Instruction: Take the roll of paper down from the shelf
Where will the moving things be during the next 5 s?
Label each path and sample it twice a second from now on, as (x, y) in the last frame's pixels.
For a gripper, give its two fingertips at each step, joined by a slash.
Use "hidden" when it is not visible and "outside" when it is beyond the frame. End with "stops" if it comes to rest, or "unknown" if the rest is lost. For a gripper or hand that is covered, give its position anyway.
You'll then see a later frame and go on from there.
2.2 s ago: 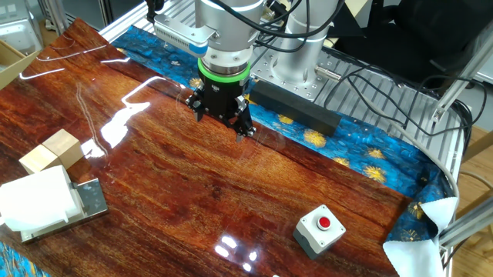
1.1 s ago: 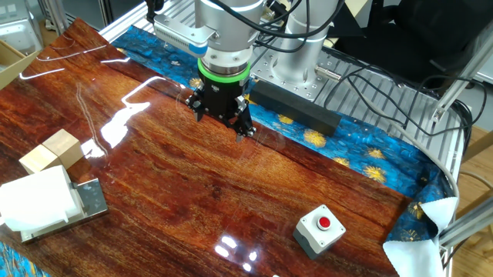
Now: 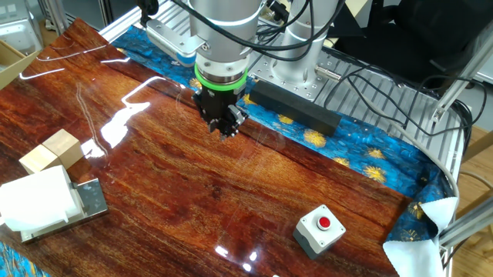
gripper: (224, 138)/(213, 130) (216, 134)/(216, 134) (207, 136)/(207, 136) (188, 141)/(188, 141) (172, 150)/(172, 150) (157, 157)/(157, 157) (146, 162)/(146, 162) stops

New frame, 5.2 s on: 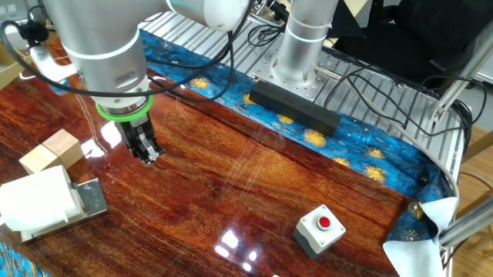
gripper: (147, 163)/(147, 163) (136, 168)/(136, 168) (127, 173)/(127, 173) (120, 177)/(117, 170) (108, 185)/(103, 169) (100, 193)/(88, 160) (80, 202)/(69, 162) (73, 202)/(62, 163) (58, 208)/(47, 169) (44, 214)/(35, 174) (39, 218)/(31, 178)

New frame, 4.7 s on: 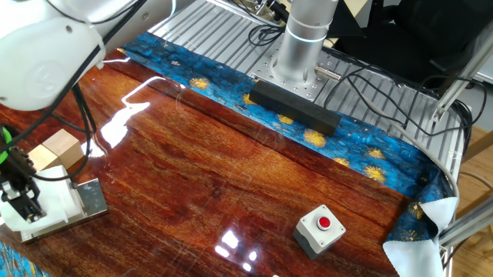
white paper roll: (40, 200) (42, 200) (44, 200) (58, 197) (110, 185) (93, 192) (84, 197) (115, 185) (144, 174) (139, 184) (145, 187)
metal paper roll holder: (61, 210) (60, 210) (59, 209) (58, 209) (58, 209) (47, 217) (36, 225) stops
gripper: (43, 216)/(33, 176) (35, 221)/(28, 181) (25, 221)/(22, 184) (67, 208)/(64, 176) (112, 196)/(105, 167) (89, 204)/(80, 174) (85, 211)/(75, 180) (133, 191)/(120, 164) (154, 182)/(138, 157) (138, 202)/(120, 176) (157, 197)/(137, 172)

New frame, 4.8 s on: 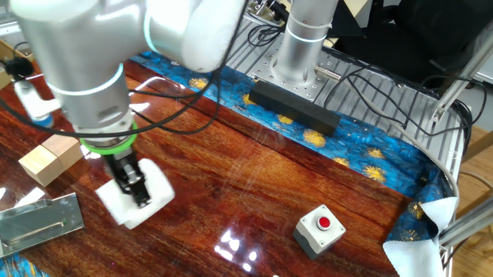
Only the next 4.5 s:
white paper roll: (136, 193) (159, 178) (152, 183) (157, 179) (160, 178) (165, 175) (167, 175) (169, 173) (167, 176) (160, 187)
gripper: (145, 203)/(126, 178) (172, 186)/(150, 162) (162, 194)/(139, 171) (167, 190)/(143, 168) (170, 188)/(145, 167) (179, 182)/(152, 162) (180, 183)/(152, 163) (181, 182)/(153, 163) (183, 182)/(152, 162) (185, 181)/(151, 159)

